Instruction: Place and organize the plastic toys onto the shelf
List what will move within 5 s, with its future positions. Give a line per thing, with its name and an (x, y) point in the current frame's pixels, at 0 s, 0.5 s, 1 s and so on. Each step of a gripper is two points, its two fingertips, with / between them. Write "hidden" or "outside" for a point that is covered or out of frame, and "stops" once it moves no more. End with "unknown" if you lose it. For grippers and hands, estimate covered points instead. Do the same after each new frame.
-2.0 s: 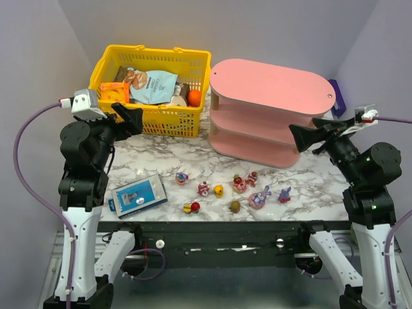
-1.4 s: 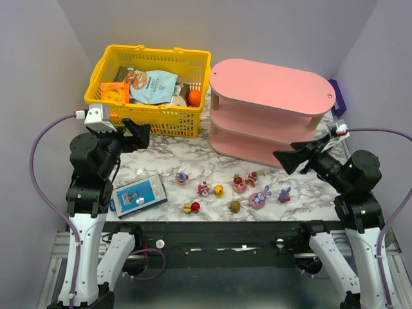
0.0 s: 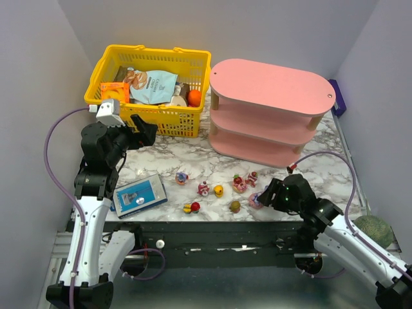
purple bunny on pink donut: (256, 200) (255, 198) (255, 194) (261, 171) (265, 151) (261, 145) (243, 158) (232, 168) stops
robot's left gripper: (135, 127)/(156, 125) (136, 127)/(157, 125) (136, 127)/(157, 125) (137, 127)/(157, 125) (139, 127)/(160, 126) (141, 127)/(161, 126) (149, 129)/(167, 128) (197, 152)/(211, 162) (213, 166)/(226, 175) (220, 165)/(230, 171) (225, 167)/(230, 170)
robot's right gripper: (258, 199)/(269, 202) (258, 193)/(264, 195) (261, 190)/(261, 190) (268, 172)/(268, 172) (273, 146)/(273, 146) (269, 139)/(269, 139) (249, 152)/(249, 152) (236, 163)/(236, 163) stops

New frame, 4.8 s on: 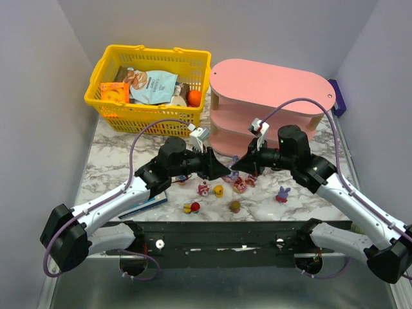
purple bunny on pink donut: (230, 171) (230, 170) (229, 170) (230, 165) (231, 157) (233, 150) (233, 146) (233, 143) stops
robot's left gripper: (225, 167)/(230, 170) (223, 168)/(231, 172) (224, 168)/(230, 171) (222, 164)/(229, 166) (225, 158)/(231, 158) (225, 154)/(232, 153) (225, 149)/(232, 148) (225, 145)/(231, 144) (223, 144)/(233, 143) (223, 144)/(232, 143) (220, 143)/(231, 142)
robot's right gripper: (234, 166)/(234, 166) (234, 165)/(234, 165) (233, 165)/(235, 163) (235, 160)/(248, 151) (251, 156)/(266, 148) (253, 160)/(267, 153) (254, 161)/(269, 154) (253, 162)/(268, 155) (252, 163)/(267, 156) stops

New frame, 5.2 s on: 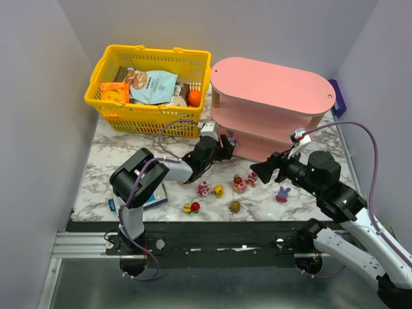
robot's left gripper: (220, 146)/(233, 146) (224, 147)/(233, 147) (222, 147)/(231, 147) (220, 146)/(228, 145) (219, 146)/(226, 145) (212, 140)/(223, 139) (169, 140)/(189, 136) (139, 159)/(160, 155) (139, 163)/(161, 159) stops
robot's right gripper: (252, 165)/(266, 159) (252, 166)/(267, 160) (252, 166)/(267, 160) (252, 166)/(267, 160) (252, 166)/(267, 160) (247, 169)/(262, 162) (206, 190)/(216, 177) (181, 179)/(188, 170) (180, 177)/(185, 170) (182, 177)/(184, 175) (186, 171)/(187, 171)

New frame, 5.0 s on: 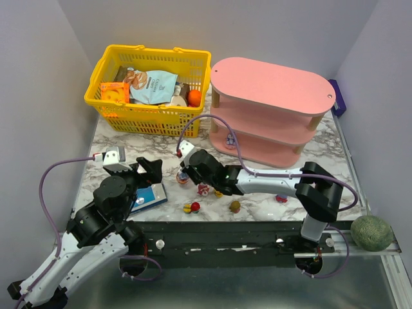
blue figure in orange cup: (183, 177) (202, 164) hidden hidden hidden hidden hidden hidden hidden hidden (256, 148)
robot's right gripper: (186, 171)/(187, 171) (207, 158)/(208, 157) (245, 150)/(246, 150) (255, 146)/(256, 146) (256, 144)/(257, 143) (256, 143)/(257, 142) (257, 143)/(258, 142) (260, 143)/(261, 142) (256, 147)/(262, 143) (255, 150)/(268, 143) (261, 148)/(264, 147)

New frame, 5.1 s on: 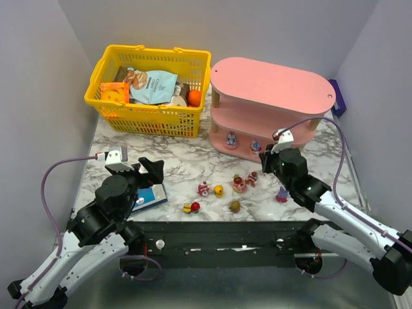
robot's right gripper: (260, 153)/(260, 153) (257, 163)/(257, 163) (253, 154)/(253, 154) (252, 151)/(252, 151) (253, 152)/(253, 152) (256, 151)/(256, 151) (259, 149)/(259, 149) (261, 149)/(261, 149) (263, 158)/(278, 170) (276, 180)/(284, 196) (281, 189)/(288, 204)

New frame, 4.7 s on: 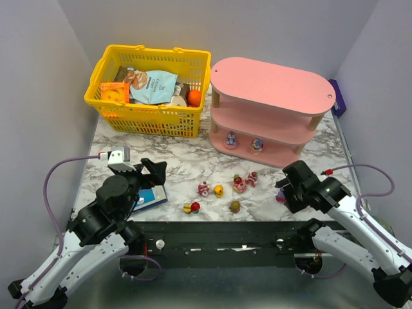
purple bunny with red base: (283, 194) (283, 195) (280, 194) (271, 189) (264, 190) (261, 199) stops
robot's right gripper: (278, 186)/(285, 202) (283, 185)/(290, 201) (284, 188)/(287, 196) (281, 187)/(281, 187) (271, 182)/(271, 182) (267, 192)/(267, 192) (259, 192)/(266, 190) (257, 182)/(273, 182) (248, 187)/(258, 196) (246, 185)/(254, 192) (243, 190)/(243, 190)

